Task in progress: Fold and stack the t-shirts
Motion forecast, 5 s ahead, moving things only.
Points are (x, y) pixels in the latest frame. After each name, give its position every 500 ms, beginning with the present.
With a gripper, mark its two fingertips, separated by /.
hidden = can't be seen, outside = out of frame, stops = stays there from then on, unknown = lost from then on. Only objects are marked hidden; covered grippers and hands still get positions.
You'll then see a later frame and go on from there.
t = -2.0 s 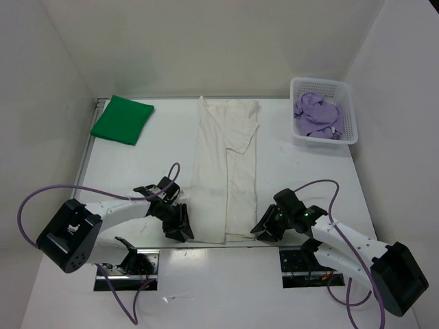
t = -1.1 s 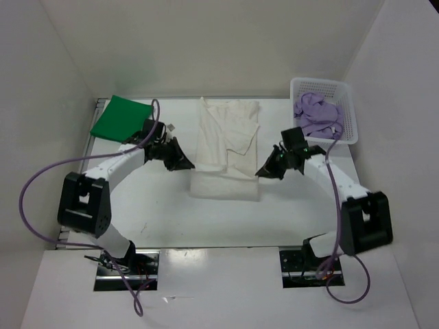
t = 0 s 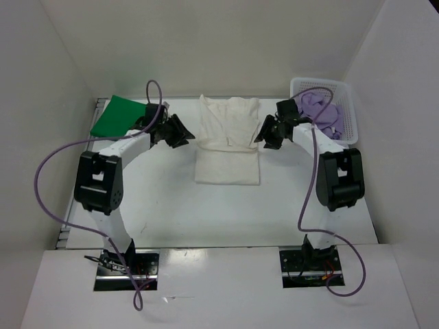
white t-shirt: (228, 142) (228, 142) (223, 155) (219, 164) (219, 165) (219, 165) (219, 165) (219, 165) (219, 166) (225, 170) (229, 151)
robot's left gripper: (189, 142)/(195, 138) (206, 175)/(211, 172) (197, 192)/(199, 191) (186, 200)/(190, 198) (183, 201)/(188, 198) (177, 208)/(185, 203) (179, 208)/(185, 204) (182, 205)/(184, 204) (183, 206)/(183, 206) (186, 188)/(186, 188) (201, 131)/(201, 131)
robot's right gripper: (255, 142)/(263, 146) (240, 174)/(240, 174) (235, 193)/(235, 193) (226, 186)/(227, 186) (213, 174)/(213, 174) (221, 163)/(224, 163) (245, 212)/(254, 217) (244, 213)/(249, 216) (244, 211)/(244, 211) (251, 201)/(251, 201) (259, 137)/(259, 137)

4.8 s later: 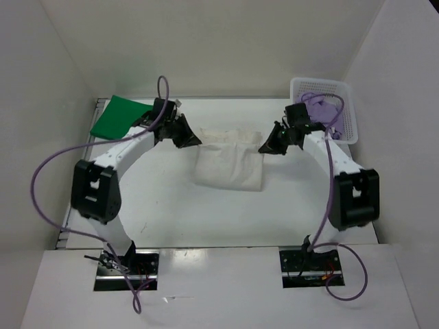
white t-shirt: (230, 159) (228, 140) (229, 139) (230, 142) (235, 158) (235, 158) (237, 159) (222, 155) (179, 141) (136, 127) (110, 119)
robot's left gripper: (200, 143)/(200, 143) (196, 122)/(196, 122) (195, 123)/(200, 119) (212, 164)/(217, 161) (198, 194)/(210, 187) (195, 154)/(211, 150) (220, 148)/(224, 148) (207, 114)/(208, 114) (105, 128)/(109, 111) (125, 145)/(130, 127) (206, 179)/(211, 177)
robot's right gripper: (260, 151)/(260, 151) (255, 125)/(255, 125) (252, 125)/(252, 125) (243, 155)/(243, 155) (244, 177)/(246, 178) (244, 163)/(254, 166) (251, 168)/(260, 172) (255, 168)/(264, 172) (252, 172)/(261, 176) (256, 171)/(256, 171) (284, 106)/(290, 110)

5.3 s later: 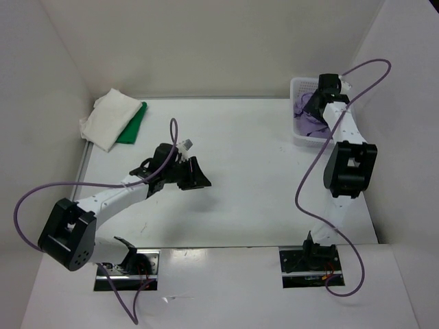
purple t-shirt: (318, 117) (318, 117) (319, 114) (321, 108) (314, 111) (306, 125) (306, 126) (307, 126) (279, 103) (235, 126) (204, 180)
robot's left gripper: (204, 186)/(211, 184) (202, 191)/(208, 189) (200, 192)/(207, 190) (198, 183)/(205, 182) (185, 168)/(191, 165) (179, 169)/(187, 164) (179, 178)/(187, 174) (180, 178)/(188, 174) (179, 174)/(187, 170) (159, 165)/(166, 157) (152, 173)/(160, 164)
robot's right gripper: (310, 113)/(324, 122) (313, 121)/(323, 129) (317, 121)/(317, 121) (333, 69)/(333, 69) outside (300, 62)/(307, 67) (311, 112)/(323, 124) (305, 121)/(305, 121) (305, 45)/(305, 45) (261, 25)/(261, 25) (243, 132)/(243, 132)

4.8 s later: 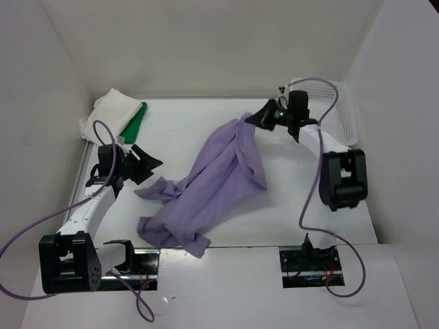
purple t-shirt: (207, 186) (203, 172) (209, 161) (208, 160) (208, 159) (205, 155) (202, 150) (243, 182) (269, 202) (276, 204) (276, 204)
robot's left gripper: (153, 172)/(161, 162) (156, 161)/(167, 155) (199, 141)/(216, 142) (215, 147)/(231, 151) (227, 150)/(227, 150) (190, 126)/(190, 126) (127, 90)/(127, 90) (141, 89)/(142, 89) (207, 182)/(221, 185) (225, 219)/(235, 227) (229, 236)/(235, 241)
robot's right gripper: (245, 120)/(245, 120) (213, 62)/(221, 68) (239, 136)/(239, 136) (250, 195)/(262, 202) (243, 202)/(252, 208) (252, 154)/(252, 154) (261, 95)/(261, 95) (267, 73)/(267, 73) (251, 114)/(251, 114) (267, 104)/(267, 104) (264, 104)/(264, 104)

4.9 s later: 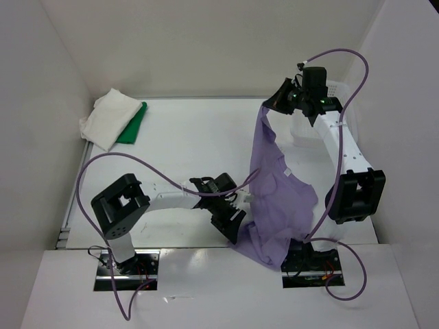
purple t-shirt: (276, 204) (276, 204) (255, 181) (225, 163) (208, 157) (207, 157) (203, 155) (213, 168) (221, 165) (226, 149) (226, 149)
robot's left gripper: (229, 236)/(236, 243) (233, 237)/(235, 238) (214, 199)/(214, 199) (153, 162)/(153, 162) (153, 159)/(153, 159) (156, 158)/(156, 158) (143, 136)/(143, 136) (125, 114)/(125, 114) (131, 141)/(131, 141) (130, 133)/(130, 133) (135, 149)/(135, 149)
robot's right gripper: (264, 104)/(264, 104) (264, 104)/(264, 104) (263, 99)/(263, 99) (251, 82)/(257, 85) (246, 156)/(251, 158) (235, 182)/(244, 186) (243, 151)/(243, 151) (258, 141)/(258, 141) (254, 144)/(254, 144) (263, 139)/(270, 143) (276, 170)/(282, 174)

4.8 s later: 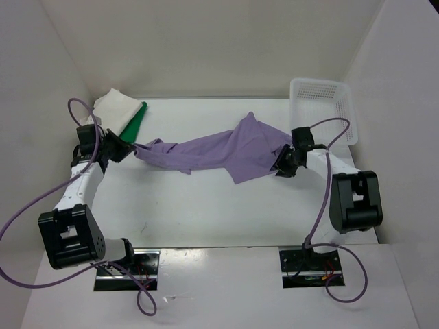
purple t-shirt: (226, 149) (226, 149) (225, 150) (222, 151) (222, 151) (222, 151) (222, 151) (222, 150) (217, 145) (214, 125) (210, 136)
robot's left gripper: (134, 146)/(134, 146) (136, 151)/(136, 151) (137, 151)/(137, 151) (116, 170)/(126, 158) (126, 195)/(133, 180) (128, 185)/(129, 177) (128, 183)/(129, 174) (128, 177)/(128, 177) (121, 141)/(121, 141) (103, 69)/(103, 69) (110, 79)/(110, 79)
robot's right gripper: (271, 170)/(276, 173) (279, 168)/(284, 172) (277, 168)/(279, 169) (279, 167)/(279, 167) (277, 169)/(277, 169) (276, 170)/(276, 170) (275, 170)/(275, 170) (275, 170)/(275, 170) (278, 150)/(278, 150) (340, 56)/(340, 56) (296, 42)/(296, 42)

